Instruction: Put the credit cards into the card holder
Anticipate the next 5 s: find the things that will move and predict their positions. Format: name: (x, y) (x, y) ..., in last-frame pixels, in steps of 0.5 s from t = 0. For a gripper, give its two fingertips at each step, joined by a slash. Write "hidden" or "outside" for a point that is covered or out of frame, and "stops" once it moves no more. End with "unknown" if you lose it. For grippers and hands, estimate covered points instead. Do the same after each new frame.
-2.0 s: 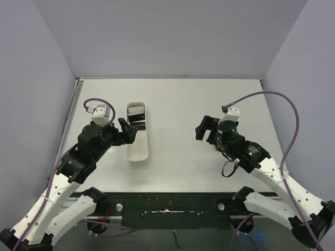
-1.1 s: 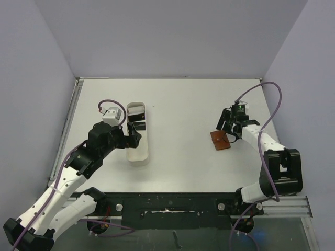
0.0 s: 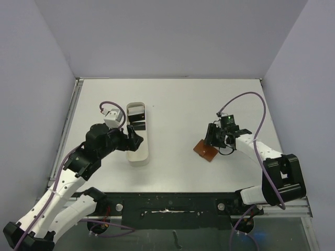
brown leather card holder: (206, 151) (206, 151) (193, 153) (186, 154) (180, 155) (180, 157) (181, 158) stops
robot's left gripper: (129, 136)/(142, 138) (140, 141)/(150, 143) (149, 145)/(157, 145) (162, 150)/(170, 150) (168, 152)/(176, 152) (171, 157)/(178, 158) (178, 157)/(178, 157) (175, 157)/(175, 157) (175, 154)/(175, 154) stops
robot's right gripper: (204, 143)/(211, 144) (208, 146)/(215, 148) (200, 153)/(200, 153) (189, 151)/(189, 151) (184, 154)/(184, 154) (183, 156)/(183, 156) (184, 157)/(184, 157) (189, 158)/(189, 158) (191, 160)/(198, 161) (183, 158)/(191, 159) (181, 159)/(189, 160)

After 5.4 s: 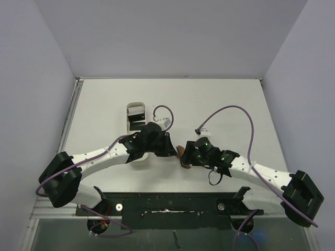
brown leather card holder: (184, 157) (187, 157) (191, 157) (184, 158) (182, 159) (185, 159) (186, 161) stops
robot's left gripper: (176, 153)/(176, 153) (175, 153)/(175, 153) (171, 155)/(171, 155) (169, 156)/(169, 156) (174, 155)/(174, 155) (174, 154)/(174, 154) (171, 154)/(177, 154) (172, 156)/(180, 157) (172, 155)/(181, 156) (172, 150)/(180, 150) (174, 151)/(179, 150)
robot's right gripper: (182, 158)/(189, 159) (187, 157)/(190, 157) (201, 156)/(201, 156) (209, 162)/(214, 164) (185, 151)/(195, 153) (188, 156)/(190, 156) (194, 161)/(194, 162) stops

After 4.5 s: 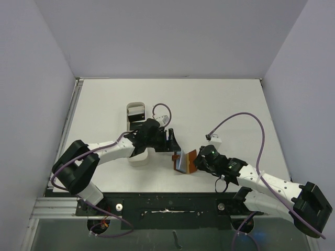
brown leather card holder: (186, 162) (186, 162) (186, 163) (185, 165) (185, 166) (185, 166) (186, 167) (188, 167) stops
robot's left gripper: (172, 150)/(180, 149) (174, 151)/(179, 150) (178, 153)/(178, 153) (179, 154)/(179, 154) (179, 156)/(179, 156) (178, 156)/(178, 156) (178, 156)/(178, 156) (177, 157)/(179, 156) (177, 157)/(179, 157) (179, 159)/(183, 158) (181, 160)/(182, 160)
robot's right gripper: (194, 162)/(195, 162) (195, 162)/(195, 162) (195, 163)/(197, 163) (185, 160)/(189, 160) (178, 164)/(185, 164) (178, 165)/(185, 166) (180, 166)/(186, 167) (185, 167)/(191, 168) (187, 167)/(193, 168) (189, 167)/(193, 168) (190, 168)/(194, 169)

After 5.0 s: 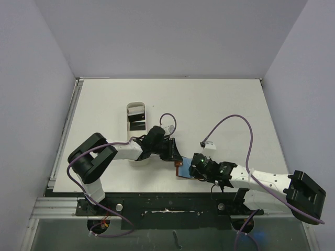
brown leather card holder: (189, 168) (190, 166) (189, 166) (189, 163) (190, 163) (187, 162) (184, 162) stops
robot's left gripper: (181, 160)/(182, 160) (182, 157)/(182, 157) (181, 158)/(181, 158) (180, 156)/(180, 156) (178, 156)/(181, 155) (155, 128)/(163, 126) (134, 117)/(145, 124) (129, 111)/(137, 119) (130, 115)/(136, 122) (132, 111)/(137, 118) (132, 111)/(136, 117)
robot's right gripper: (190, 168)/(194, 169) (193, 162)/(199, 163) (186, 161)/(190, 162) (192, 163)/(198, 165) (187, 162)/(197, 164) (185, 162)/(194, 163) (183, 163)/(192, 163) (181, 160)/(190, 161) stops

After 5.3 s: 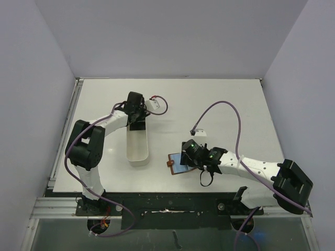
black credit card: hidden hidden hidden hidden hidden hidden (167, 127) (179, 149) (181, 156) stops
robot's left gripper: (133, 110)/(136, 115) (133, 111)/(135, 114) (133, 112)/(134, 113) (134, 113)/(134, 113) (134, 109)/(134, 109) (143, 104)/(143, 104) (165, 133)/(165, 133) (179, 150)/(179, 150) (178, 156)/(178, 156) stops
robot's right gripper: (182, 159)/(192, 159) (183, 159)/(193, 160) (184, 160)/(194, 160) (184, 160)/(194, 160) (184, 159)/(194, 159) (188, 158)/(196, 159) (192, 163)/(198, 163) (193, 164)/(199, 165) (196, 163)/(200, 163) (195, 155)/(202, 156) (198, 154)/(204, 155)

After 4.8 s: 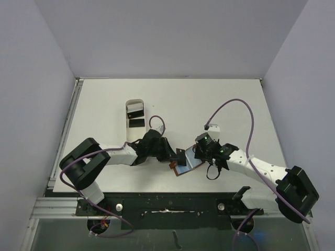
black credit card: (181, 157) (182, 158) (183, 158) (183, 158) (182, 161) (182, 163) (182, 164) (183, 164) (183, 163) stops
robot's left gripper: (179, 158)/(179, 158) (180, 159)/(180, 159) (180, 160)/(180, 160) (181, 159)/(181, 159) (179, 162)/(179, 162) (179, 164)/(179, 164) (179, 165)/(179, 165) (179, 165)/(179, 165) (179, 163)/(179, 163) stops
robot's right gripper: (198, 153)/(205, 154) (200, 162)/(204, 163) (198, 163)/(202, 164) (198, 163)/(202, 164) (198, 163)/(202, 164) (198, 163)/(202, 164) (198, 163)/(201, 164) stops

